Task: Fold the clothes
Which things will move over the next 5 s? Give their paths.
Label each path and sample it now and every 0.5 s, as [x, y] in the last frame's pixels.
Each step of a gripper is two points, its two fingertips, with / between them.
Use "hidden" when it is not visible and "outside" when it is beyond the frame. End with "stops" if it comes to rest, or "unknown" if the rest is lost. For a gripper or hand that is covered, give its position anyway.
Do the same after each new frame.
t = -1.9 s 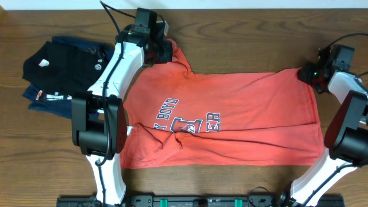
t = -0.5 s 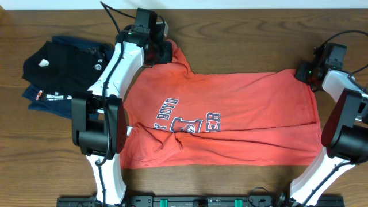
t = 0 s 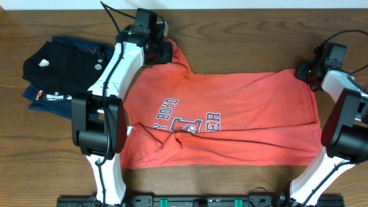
red T-shirt: [221, 116] [221, 116] [221, 122] [221, 129] [223, 133] [224, 136] stops
robot's left gripper: [168, 56]/[169, 56] [168, 57]/[169, 57] [164, 68]/[165, 68] [150, 97]/[150, 97] [141, 112]/[142, 112] [139, 129]/[140, 128] [146, 151]/[147, 151] [143, 152]/[144, 152] [140, 151]/[140, 151] stops
robot's right gripper: [298, 71]/[302, 73] [299, 73]/[299, 73] [322, 81]/[322, 81] [321, 115]/[321, 115] [327, 130]/[327, 130] [329, 131]/[329, 131] [330, 131]/[330, 131] [328, 139]/[328, 139] [332, 135]/[332, 135] [342, 116]/[342, 116] [331, 139]/[331, 139]

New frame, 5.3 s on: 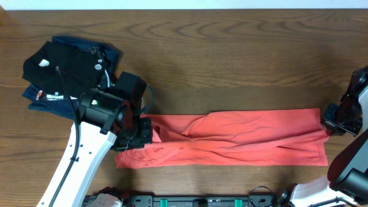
robot's left gripper: [142, 143]/[143, 143] [149, 128]/[149, 128] [157, 124]/[158, 124] [184, 127]/[184, 127] [174, 118]/[175, 118] [148, 117]/[163, 118] [135, 117]/[150, 116] [140, 142]/[151, 141] [136, 160]/[141, 159] [142, 129]/[155, 126] [143, 148]/[143, 148]
robot's right gripper: [330, 134]/[330, 134] [323, 134]/[324, 135] [322, 134]/[323, 134] stops

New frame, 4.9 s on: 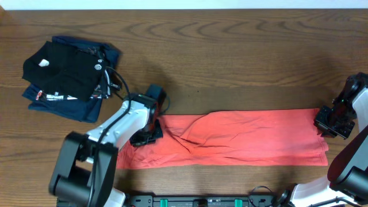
red T-shirt: [224, 139] [221, 141] [221, 141] [221, 141] [221, 141] [221, 141] [228, 139] [241, 134] [241, 135] [228, 138] [226, 139]
robot's left gripper: [146, 144]/[146, 144] [132, 153]/[135, 152] [138, 133]/[144, 131] [155, 141]/[163, 140] [146, 140]/[163, 137] [137, 128]/[159, 124] [137, 128]/[159, 124] [135, 125]/[157, 120] stops
robot's right gripper: [319, 134]/[321, 135] [319, 134]/[321, 135] [319, 134]/[321, 136] [316, 133]/[325, 139] [314, 132]/[327, 138] [302, 137]/[316, 144] [310, 137]/[310, 137] [348, 116]/[348, 116] [307, 114]/[307, 114] [271, 118]/[271, 118] [259, 134]/[259, 134]

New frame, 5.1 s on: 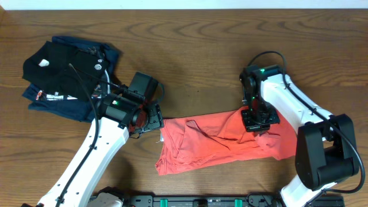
robot's right gripper: [256, 134]/[256, 134] [241, 138]/[246, 137] [237, 124]/[263, 119] [252, 146]/[269, 145] [236, 150]/[240, 150] [255, 145]/[261, 146] [256, 149]/[262, 151] [235, 150]/[238, 150] [229, 121]/[241, 120] [232, 119]/[244, 119] [233, 109]/[233, 109]

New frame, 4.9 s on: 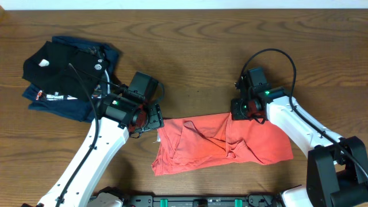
red T-shirt: [223, 140] [223, 140] [223, 140] [221, 136] [216, 129] [215, 128] [215, 128] [214, 128] [189, 119] [181, 114] [195, 116]
robot's left gripper: [135, 125]/[157, 120] [134, 126]/[157, 120] [160, 130]/[182, 128] [176, 138]/[196, 139] [167, 115]/[185, 113] [152, 133]/[178, 126] [159, 154]/[181, 145] [179, 155]/[180, 154] [142, 125]/[142, 125] [159, 98]/[160, 98] [207, 125]/[207, 125]
robot's right gripper: [235, 112]/[235, 112] [258, 111]/[259, 111] [270, 141]/[270, 141] [263, 121]/[265, 122] [260, 107]/[263, 109] [259, 109]/[271, 113] [260, 107]/[275, 112] [261, 109]/[275, 114] [264, 112]/[279, 117] [264, 117]/[279, 121] [264, 118]/[279, 122]

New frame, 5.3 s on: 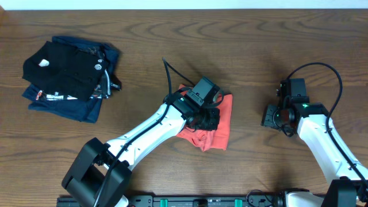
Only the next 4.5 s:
red T-shirt: [204, 118] [202, 118] [200, 117] [199, 117] [197, 115] [198, 113] [198, 112] [195, 115] stops
robot's left gripper: [214, 123]/[216, 123] [211, 112]/[225, 114] [169, 97]/[183, 96] [165, 119]/[178, 117] [167, 131]/[179, 129] [161, 124]/[180, 122] [160, 99]/[175, 98] [163, 124]/[177, 122] [163, 132]/[178, 128] [156, 91]/[181, 94]
robot's right gripper: [264, 118]/[279, 122] [253, 112]/[268, 114] [217, 109]/[226, 104] [198, 140]/[205, 137] [214, 126]/[223, 126] [239, 97]/[252, 97] [224, 116]/[235, 116] [219, 121]/[232, 119] [226, 101]/[243, 99] [231, 110]/[249, 109]

